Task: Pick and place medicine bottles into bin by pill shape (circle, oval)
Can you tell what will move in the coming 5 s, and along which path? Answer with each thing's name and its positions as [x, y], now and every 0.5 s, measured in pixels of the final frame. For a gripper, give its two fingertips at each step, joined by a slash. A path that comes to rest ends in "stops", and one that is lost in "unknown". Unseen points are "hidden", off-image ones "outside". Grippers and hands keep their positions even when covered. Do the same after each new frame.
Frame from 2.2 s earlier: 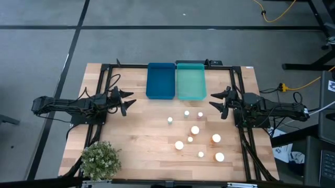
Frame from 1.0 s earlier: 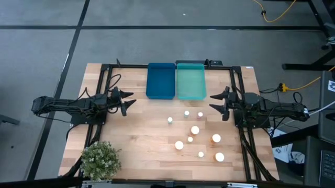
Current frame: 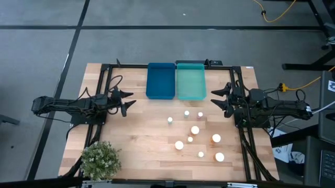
small white-capped bottle with teal label: [170, 121] [170, 121] [170, 121] [170, 121] [170, 121] [170, 121] [170, 121] [170, 121] [170, 119] [169, 100] [163, 73]
robot's left gripper: [134, 94]/[136, 101] [134, 94]/[137, 101] [137, 99]/[138, 107] [150, 106]/[150, 115] [166, 113]/[166, 121] [166, 117]/[166, 125] [168, 116]/[169, 124] [172, 116]/[172, 124] [172, 117]/[172, 122] [172, 93]/[173, 96] [164, 72]/[165, 74]

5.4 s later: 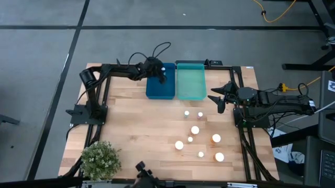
robot's left gripper: [164, 69]/[165, 71] [160, 67]/[161, 69] [160, 68]/[163, 71] [162, 65]/[166, 70] [172, 76]/[175, 82] [181, 109]/[182, 117] [180, 107]/[182, 114] [180, 111]/[181, 118] [184, 110]/[185, 117] [188, 111]/[189, 118] [188, 112]/[188, 117]

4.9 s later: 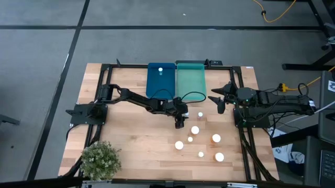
small white-capped bottle with green label: [186, 114] [184, 111] [175, 94] [165, 78] [168, 80] [167, 79] hidden [167, 79] stops
robot's left gripper: [188, 112]/[188, 118] [188, 112]/[188, 114] [174, 89]/[175, 92] [166, 78]/[168, 81] [169, 79]/[170, 81] [168, 77]/[170, 81] [172, 73]/[175, 79] [181, 91]/[182, 99] [183, 109]/[184, 117] [194, 108]/[194, 115] [195, 109]/[195, 116]

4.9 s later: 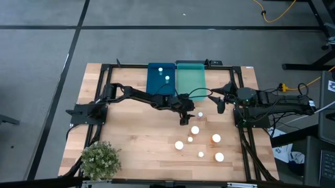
small white-capped bottle with pink label: [200, 115] [200, 115] [200, 115] [200, 115] [200, 115] [200, 115] [200, 115] [200, 114] [185, 102] [170, 89] [158, 79]
robot's left gripper: [195, 109]/[195, 116] [195, 111]/[195, 118] [199, 113]/[199, 120] [201, 111]/[201, 118] [201, 111]/[201, 118] [201, 112]/[201, 119] [201, 112]/[201, 119] [202, 112]/[202, 116] [193, 95]/[194, 98] [163, 82]/[163, 84] [160, 79]/[161, 81]
robot's right gripper: [208, 95]/[212, 89] [220, 74]/[227, 70] [220, 76]/[226, 71] [220, 77]/[226, 71] [220, 77]/[226, 71] [220, 77]/[226, 71] [220, 77]/[226, 71] [220, 77]/[225, 72] [220, 78]/[225, 73] stops

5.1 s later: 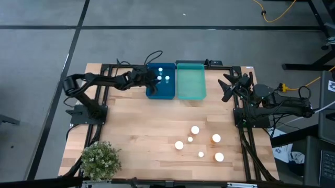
robot's left gripper: [160, 78]/[161, 80] [158, 77]/[159, 78] [159, 75]/[160, 77] [160, 75]/[161, 77] [161, 77]/[162, 79] [160, 76]/[162, 80] [160, 72]/[163, 77] [169, 87]/[170, 93] [169, 118]/[166, 126] [169, 113]/[167, 121] [169, 113]/[167, 120]
robot's right gripper: [218, 80]/[224, 74] [218, 81]/[223, 76] [218, 81]/[223, 75] [218, 81]/[223, 75] [218, 81]/[223, 75] [218, 81]/[223, 75] [218, 81]/[223, 75] [218, 81]/[223, 76] [211, 109]/[210, 101] [201, 112]/[200, 104] [193, 109]/[192, 100]

